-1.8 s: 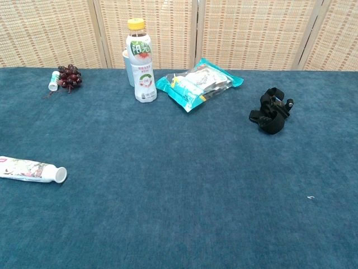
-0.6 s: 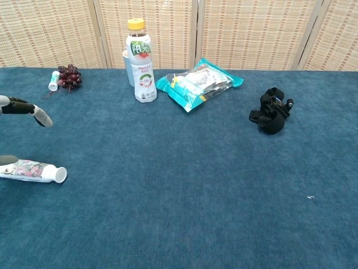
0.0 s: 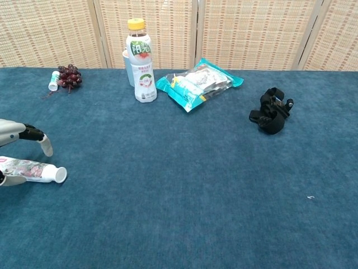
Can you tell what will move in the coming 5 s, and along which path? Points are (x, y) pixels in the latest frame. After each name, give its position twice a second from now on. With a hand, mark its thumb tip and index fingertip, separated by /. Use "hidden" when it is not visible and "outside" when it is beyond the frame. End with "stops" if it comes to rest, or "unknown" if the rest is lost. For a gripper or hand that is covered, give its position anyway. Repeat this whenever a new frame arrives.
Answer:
white floral toothpaste tube: (28, 170) (28, 170) (28, 162) (28, 144) (46, 117) (79, 100) (99, 91) (100, 91) (99, 91) (104, 91) (106, 92)
left robot hand: (25, 179)/(50, 155) (27, 182)/(48, 160) (31, 170)/(45, 154) (34, 150)/(43, 136) (55, 123)/(63, 107) (89, 106)/(98, 89) (109, 96)/(117, 78) (110, 94)/(119, 77) (109, 94)/(118, 77) (115, 96)/(123, 77) (116, 96)/(124, 78)
right robot hand: outside outside outside outside (357, 8)/(345, 35) (329, 11)/(275, 39) (263, 24)/(206, 52) (239, 40)/(191, 63) (231, 51)/(180, 56) (207, 63)/(158, 65) (189, 70)/(145, 73)

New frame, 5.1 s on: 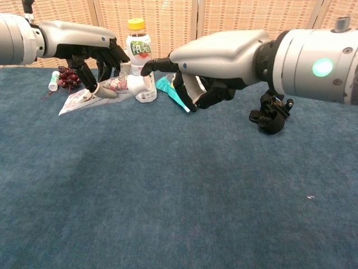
white floral toothpaste tube: (106, 92) (104, 92) (103, 91) (99, 88) (95, 83) (92, 80) (90, 77) (89, 74) (84, 82) (81, 105) (89, 127)
left robot hand: (116, 96)/(124, 78) (116, 96)/(124, 78) (117, 96)/(124, 78) (116, 94)/(123, 78) (115, 91)/(122, 76) (114, 90)/(121, 75) (115, 87)/(121, 73) (116, 85)/(121, 70) (109, 91)/(115, 77) (103, 113)/(109, 100) (96, 124)/(106, 118)
right robot hand: (186, 72)/(143, 74) (182, 76)/(141, 76) (179, 79)/(139, 78) (182, 84)/(143, 83) (189, 88)/(150, 86) (192, 90)/(156, 89) (192, 93)/(159, 94) (190, 94)/(158, 97) (216, 68)/(175, 70) (262, 50)/(215, 46) (296, 43)/(246, 36)

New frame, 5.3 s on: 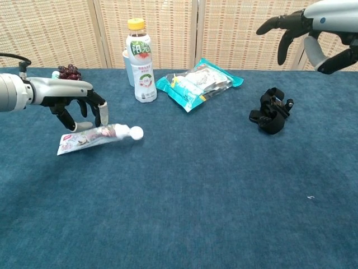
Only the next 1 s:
left robot hand: (91, 124)/(105, 123) (80, 101)/(101, 90) (4, 91)/(25, 52)
right robot hand: (309, 39)/(258, 32) (346, 27)/(290, 21) outside

